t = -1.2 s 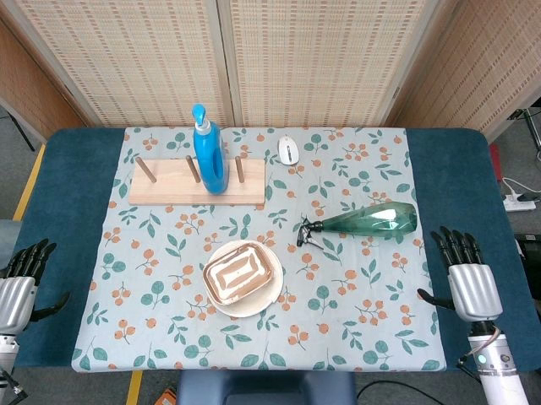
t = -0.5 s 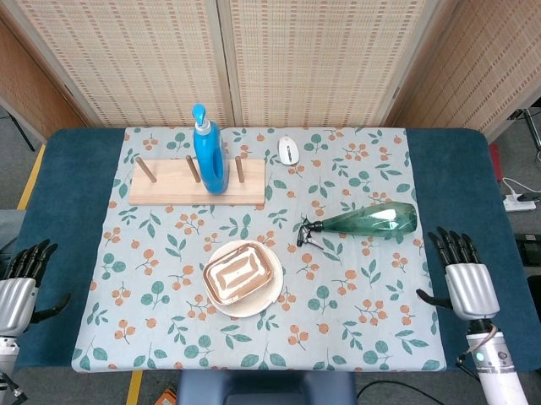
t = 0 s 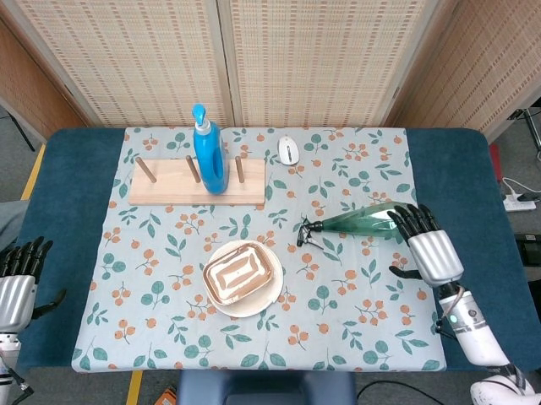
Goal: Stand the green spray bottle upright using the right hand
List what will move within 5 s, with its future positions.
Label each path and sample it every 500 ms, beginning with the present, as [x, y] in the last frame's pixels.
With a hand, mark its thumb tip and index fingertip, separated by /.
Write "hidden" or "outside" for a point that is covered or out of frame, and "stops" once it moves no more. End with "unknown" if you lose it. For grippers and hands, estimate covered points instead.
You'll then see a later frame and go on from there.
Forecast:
green spray bottle: [367, 222] [367, 222] [367, 222] [367, 222] [367, 222] [368, 222] [367, 222] [361, 213] [355, 201] [347, 197] [338, 206]
left robot hand: [65, 290]/[52, 242] [62, 289]/[48, 241] [60, 289]/[45, 241] [60, 289]/[46, 241] [61, 289]/[46, 241] [61, 289]/[46, 241] [63, 289]/[47, 241] [66, 290]/[52, 242] [70, 291]/[57, 243] [71, 290]/[59, 242] [74, 291]/[63, 243]
right robot hand: [390, 268]/[388, 213] [363, 254]/[352, 204] [344, 243]/[332, 199] [339, 240]/[330, 200] [336, 238]/[328, 204] [335, 236]/[328, 206] [333, 233]/[327, 204] [332, 222]/[331, 194] [330, 206]/[339, 179] [335, 202]/[344, 175] [340, 204]/[352, 184]

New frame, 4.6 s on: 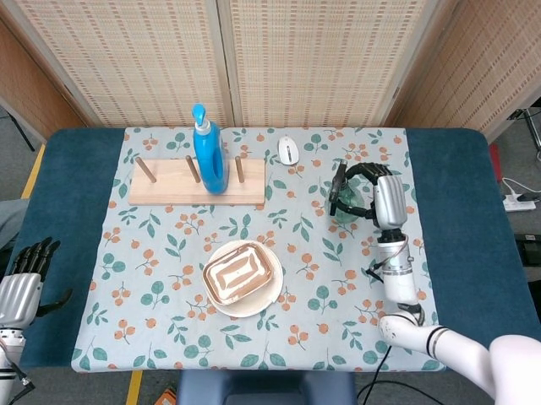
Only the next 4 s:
green spray bottle: [346, 197] [336, 208] [335, 204] [332, 205] stops
left robot hand: [72, 290]/[59, 242] [74, 291]/[63, 243] [76, 292]/[65, 244] stops
right robot hand: [336, 202]/[346, 175] [341, 204]/[353, 186] [337, 202]/[349, 182] [337, 199]/[348, 181] [334, 200]/[346, 179] [331, 204]/[347, 176] [333, 211]/[353, 171] [362, 228]/[378, 179] [413, 251]/[420, 199]

